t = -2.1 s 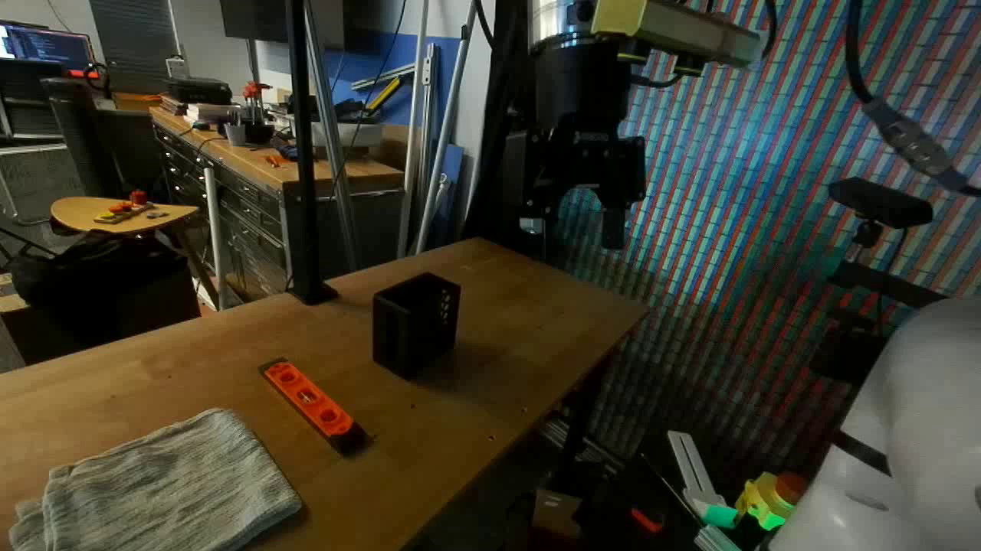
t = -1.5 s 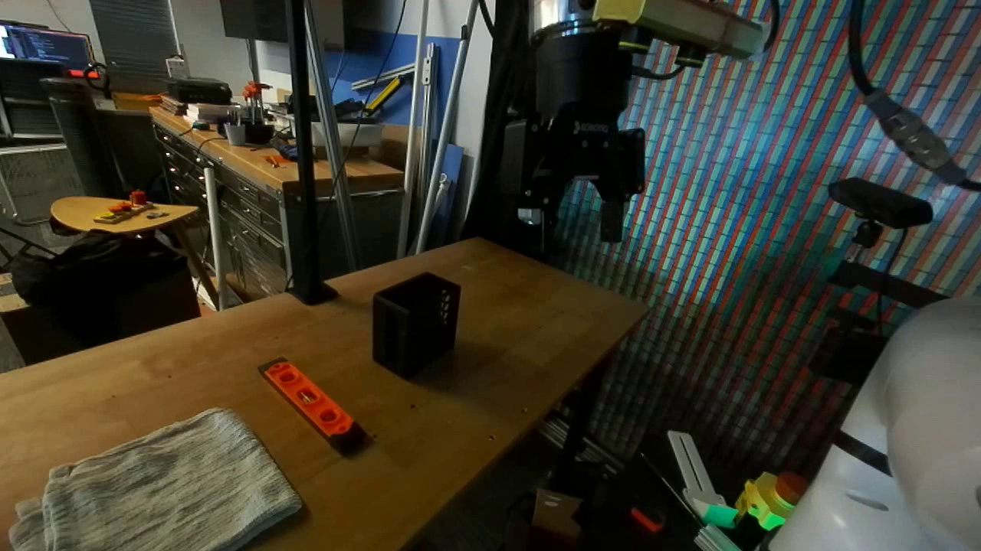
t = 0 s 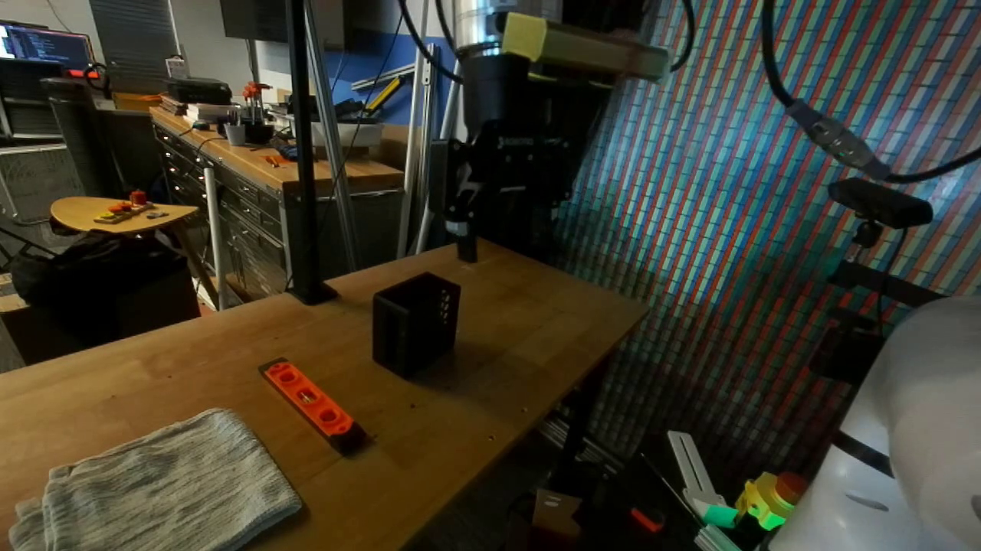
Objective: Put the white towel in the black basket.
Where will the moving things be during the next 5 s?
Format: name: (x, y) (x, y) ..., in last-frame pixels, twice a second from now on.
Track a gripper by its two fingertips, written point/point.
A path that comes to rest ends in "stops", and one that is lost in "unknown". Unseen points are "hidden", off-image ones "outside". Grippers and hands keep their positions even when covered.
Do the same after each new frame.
white towel: (159, 490) (159, 490) (159, 490) (159, 490) (159, 490) (159, 490) (158, 493) (157, 497) (157, 499) (158, 488) (182, 457)
gripper: (541, 242)/(475, 258) (414, 262)/(336, 292) (302, 286)/(215, 338) (239, 312)/(153, 370) (226, 364)/(149, 422) (220, 401)/(149, 461) (212, 450)/(144, 515) (203, 467)/(144, 534) (180, 493)/(154, 524) (165, 510)/(163, 513) (186, 457)/(185, 458)

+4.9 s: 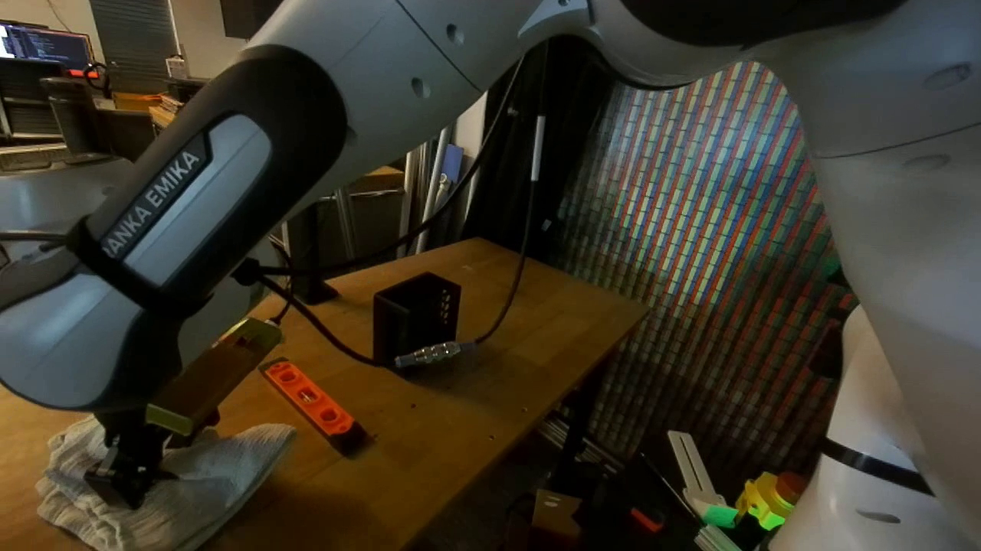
white towel: (159, 481) (242, 394) (324, 308) (396, 258) (414, 257) (407, 274) (409, 287) (410, 288) (409, 286) (404, 287) (397, 292)
gripper: (175, 480)/(175, 481) (235, 391)/(235, 391) (333, 299)/(332, 300) (409, 241)/(409, 241) (427, 246)/(427, 246) (412, 273)/(412, 273) (408, 295)/(408, 296) (407, 301)/(407, 301) (404, 307)/(404, 307) (406, 305)/(399, 309) (406, 291)/(384, 311)

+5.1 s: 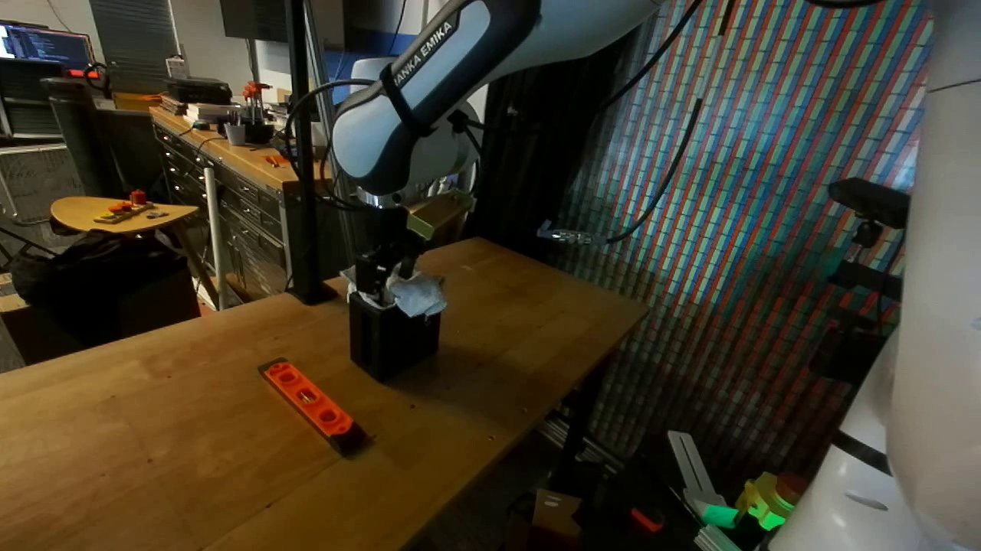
gripper: (407, 285)/(381, 308) (407, 268)/(379, 294) (410, 252)/(385, 277) (407, 240)/(396, 250) (404, 256)/(403, 256) (405, 287)/(404, 287) (402, 311)/(401, 312) (400, 331)/(399, 331) (398, 331)/(397, 332) (393, 313)/(392, 314) (389, 279)/(388, 280)

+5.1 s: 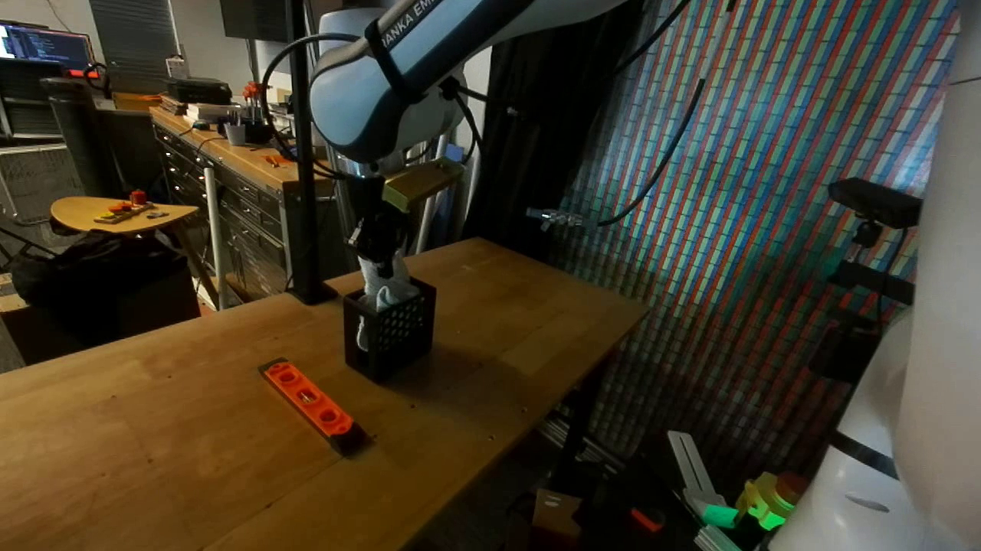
gripper: (387, 274)/(387, 275) (370, 244)/(369, 245) (360, 230)/(359, 231) (351, 231)/(350, 232) (354, 241)/(353, 242) (366, 253)/(366, 253) (371, 249)/(371, 249) (377, 265)/(376, 266) (376, 281)/(375, 282) (380, 282)/(379, 283) (390, 287)/(389, 288)

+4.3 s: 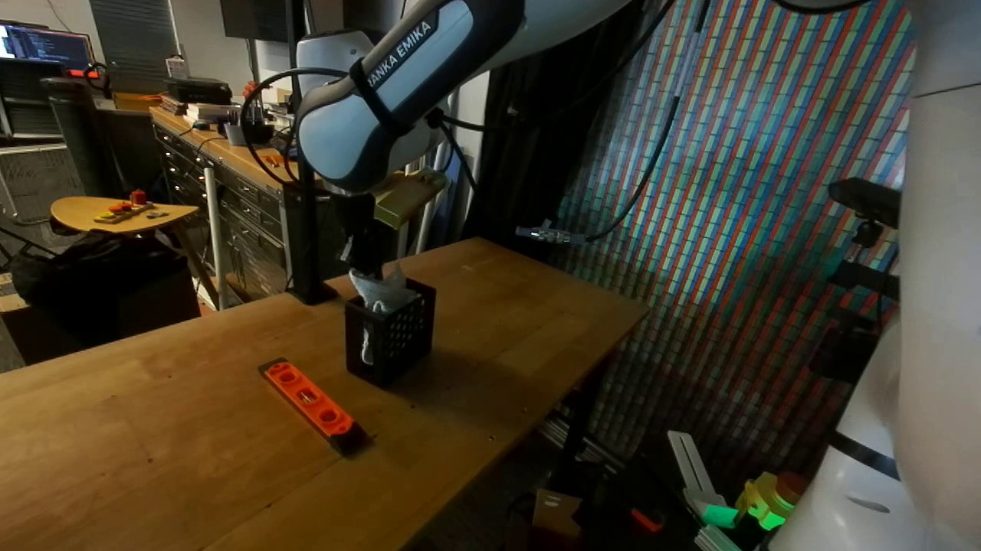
white towel: (385, 314) (385, 319) (385, 324) (383, 328) (380, 332) stops
gripper: (378, 283)/(377, 284) (387, 282)/(386, 283) (396, 302)/(395, 303) (400, 318)/(399, 319) (397, 334)/(396, 335) (390, 342)/(389, 343) (389, 339)/(388, 340) (385, 305)/(384, 306) (370, 279)/(369, 279) (338, 273)/(337, 274) (335, 286)/(334, 287)

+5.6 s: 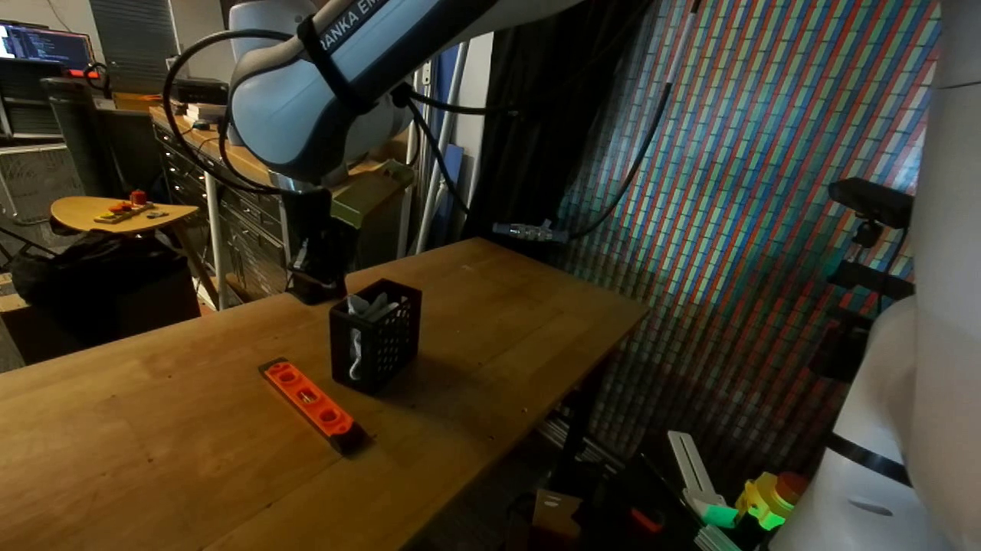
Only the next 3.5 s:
gripper: (340, 294)/(339, 295) (352, 300)/(351, 301) (364, 310)/(363, 311) (371, 322)/(370, 323) (382, 335)/(381, 336) (384, 343)/(383, 344) (383, 343)/(383, 344) (393, 313)/(392, 314)

